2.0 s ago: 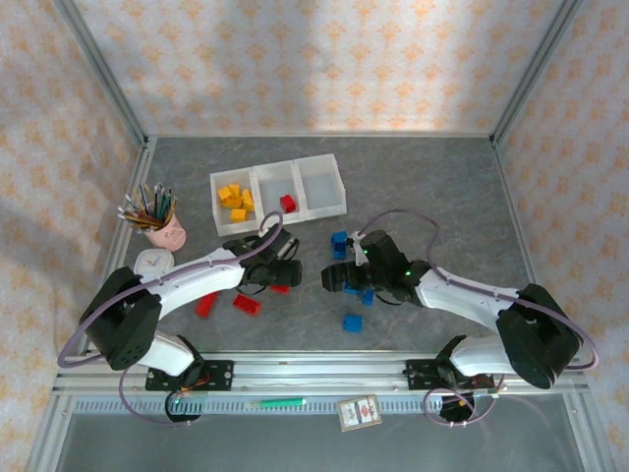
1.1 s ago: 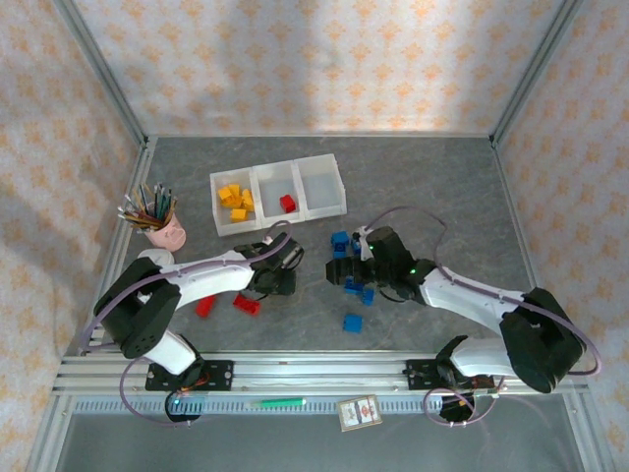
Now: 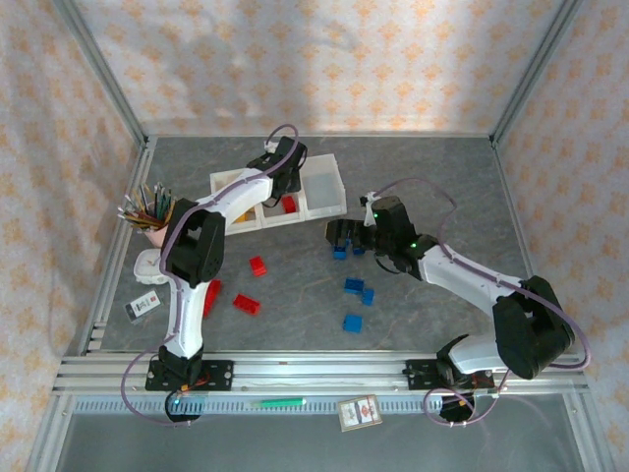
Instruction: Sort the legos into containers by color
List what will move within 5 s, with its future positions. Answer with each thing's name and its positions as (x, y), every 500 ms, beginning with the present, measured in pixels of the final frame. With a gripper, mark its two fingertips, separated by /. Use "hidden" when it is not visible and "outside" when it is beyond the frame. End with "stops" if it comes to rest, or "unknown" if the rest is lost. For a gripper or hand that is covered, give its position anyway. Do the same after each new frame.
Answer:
small red lego brick: (258, 265) (258, 265) (258, 265) (258, 265) (258, 265) hidden hidden hidden hidden (287, 191) (287, 191)
robot's left gripper: (269, 181)/(288, 180) (261, 182)/(283, 179) (245, 230)/(269, 224) (245, 258)/(268, 252) (249, 266)/(264, 262) (253, 259)/(263, 256) (274, 186)/(283, 183) (271, 183)/(286, 180) (257, 186)/(278, 182) (247, 244)/(272, 240) (225, 295)/(253, 285)
robot's right gripper: (330, 229)/(358, 230) (328, 230)/(357, 228) (309, 256)/(337, 248) (309, 263)/(337, 256) (308, 262)/(336, 255) (310, 259)/(338, 253) (323, 226)/(351, 226) (325, 222)/(353, 223) (325, 225)/(354, 223) (306, 257)/(334, 247) (305, 277)/(332, 265)

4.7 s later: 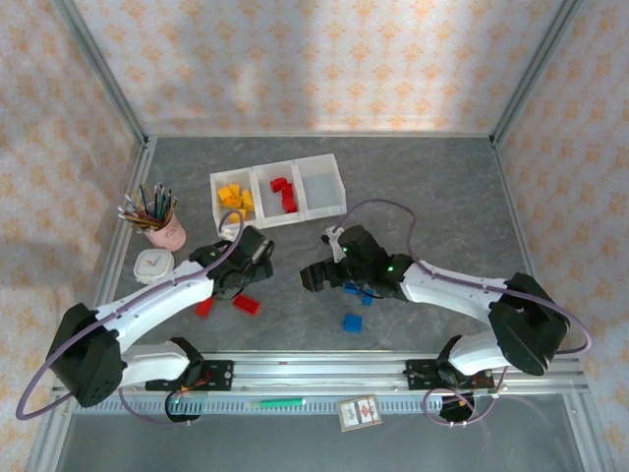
long red lego brick: (247, 304) (247, 304) (247, 305) (252, 300) hidden hidden (271, 203) stops
robot's left gripper: (235, 270)/(262, 264) (225, 307)/(252, 296) (239, 306)/(260, 297) (251, 295)/(261, 291) (262, 229)/(271, 226) (271, 182)/(282, 180) (265, 183)/(283, 180) (227, 225)/(253, 219) (195, 275)/(227, 261) (192, 294)/(220, 273) (206, 285)/(224, 271)
robot's right gripper: (304, 274)/(331, 262) (305, 277)/(331, 265) (305, 277)/(332, 265) (306, 276)/(334, 265) (323, 239)/(352, 236) (329, 231)/(357, 231) (325, 226)/(354, 225) (305, 249)/(332, 240) (300, 266)/(327, 256) stops

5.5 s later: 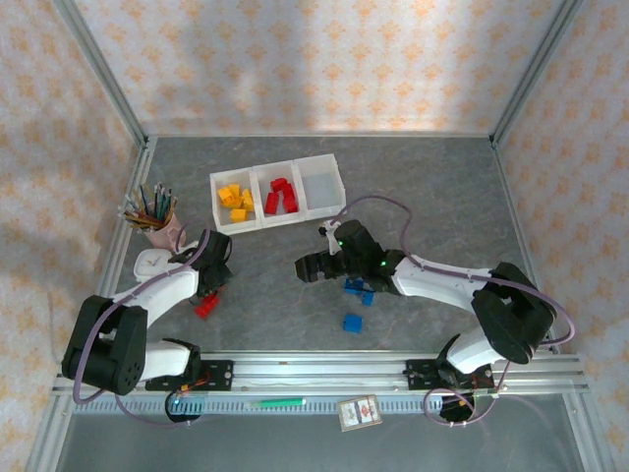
long red lego brick: (209, 285) hidden hidden hidden (278, 196) stops
long red lego brick: (206, 305) (206, 305) (206, 305) (206, 305) (206, 305) (206, 305) (206, 305) (214, 305) (236, 308) (240, 308) (244, 308)
robot's left gripper: (209, 283)/(217, 277) (246, 228)/(255, 224) (283, 181)/(292, 179) (271, 179)/(287, 176) (255, 183)/(276, 179) (216, 239)/(246, 232) (198, 284)/(232, 270) (199, 303)/(231, 286) (223, 302)/(257, 288) (225, 307)/(257, 297) (241, 305)/(256, 301)
robot's right gripper: (298, 266)/(325, 256) (313, 238)/(341, 234) (327, 223)/(356, 224) (328, 224)/(358, 224) (321, 227)/(351, 222) (294, 261)/(322, 248) (292, 268)/(319, 256) (294, 272)/(321, 260) stops

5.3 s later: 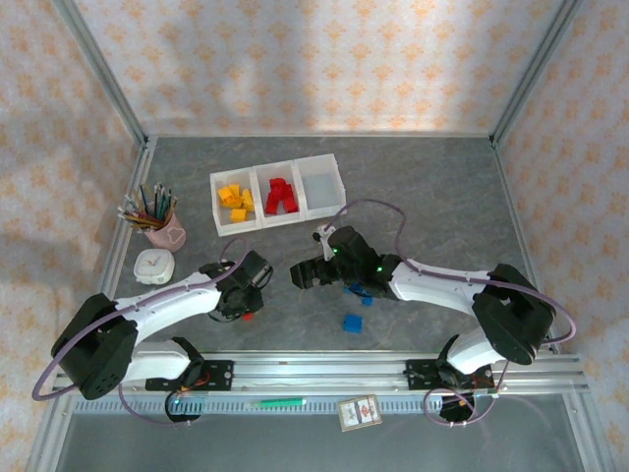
long red lego brick: (247, 308) (267, 258) (283, 198) hidden hidden hidden (288, 184) stops
square blue lego brick: hidden hidden (358, 245) (358, 245) (358, 245) hidden hidden hidden hidden (316, 178) (316, 178)
robot's left gripper: (243, 306)/(250, 304) (268, 250)/(274, 249) (285, 180)/(291, 179) (273, 178)/(293, 173) (282, 214)/(311, 211) (279, 224)/(311, 217) (281, 224)/(312, 215) (272, 210)/(302, 199) (263, 202)/(293, 189) (266, 204)/(295, 192) (271, 224)/(302, 215)
robot's right gripper: (294, 271)/(321, 260) (309, 240)/(338, 235) (328, 211)/(358, 212) (336, 210)/(368, 211) (349, 231)/(378, 232) (355, 248)/(375, 248) (357, 243)/(367, 243) (343, 203)/(354, 202) (320, 183)/(335, 182) (327, 196)/(348, 194) (328, 237)/(356, 236)

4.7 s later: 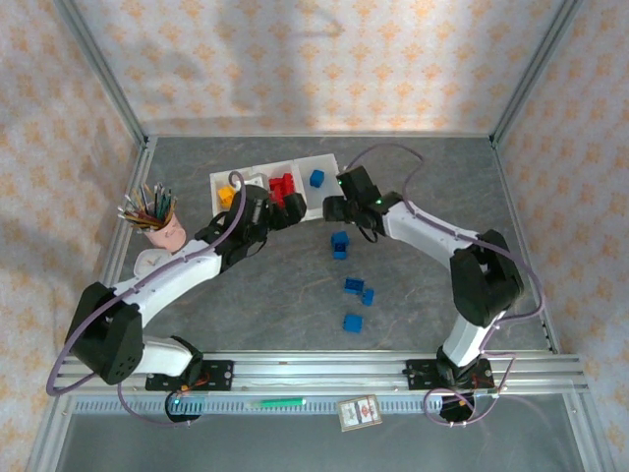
square blue lego brick: (339, 239) hidden hidden hidden hidden (324, 197) hidden (322, 199) stops
square blue lego brick: (339, 251) (339, 251) (339, 251) (327, 232) (328, 232) (328, 232) (328, 232) (328, 231) (326, 223) (322, 207) (317, 190)
robot's left gripper: (268, 211)/(298, 200) (270, 233)/(300, 224) (268, 236)/(298, 226) (267, 228)/(297, 218) (254, 205)/(284, 192) (256, 207)/(286, 195) (256, 213)/(285, 202) (262, 234)/(290, 221) (261, 235)/(289, 221) (261, 235)/(289, 221) (262, 216)/(291, 204)
robot's right gripper: (330, 209)/(355, 207) (329, 240)/(354, 240) (334, 242)/(345, 242) (331, 222)/(339, 222) (318, 181)/(327, 181) (314, 181)/(331, 180) (323, 209)/(345, 206) (319, 240)/(343, 233) (324, 232)/(343, 226) (325, 230)/(334, 227) (317, 196)/(326, 194)

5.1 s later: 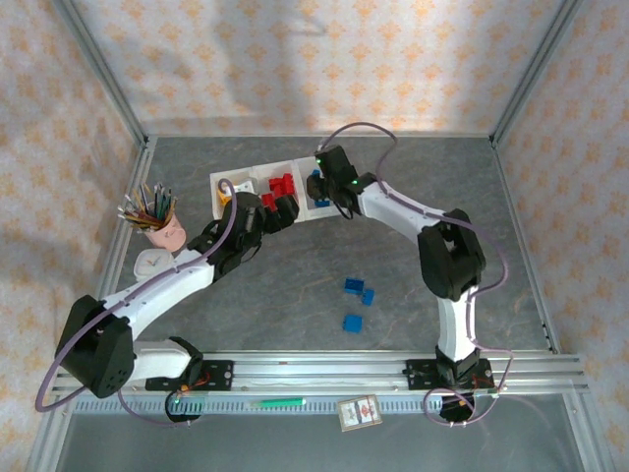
rectangular blue lego brick: (354, 285) (354, 285) (354, 285) hidden hidden hidden hidden (329, 214) (330, 206) (330, 196) (330, 188)
robot's left gripper: (261, 213)/(290, 201) (258, 210)/(288, 198) (265, 218)/(295, 208) (271, 249)/(300, 238) (272, 255)/(300, 241) (271, 254)/(299, 241) (271, 254)/(298, 241) (272, 235)/(301, 224) (256, 223)/(286, 210) (258, 222)/(288, 210) (274, 244)/(304, 235)
robot's right gripper: (314, 185)/(323, 185) (308, 178)/(324, 177) (328, 201)/(349, 200) (337, 265)/(366, 258) (342, 289)/(373, 280) (358, 274)/(381, 270) (360, 274)/(369, 272) (328, 213)/(338, 211) (321, 171)/(334, 169) (324, 176)/(347, 174) (356, 231)/(385, 235)

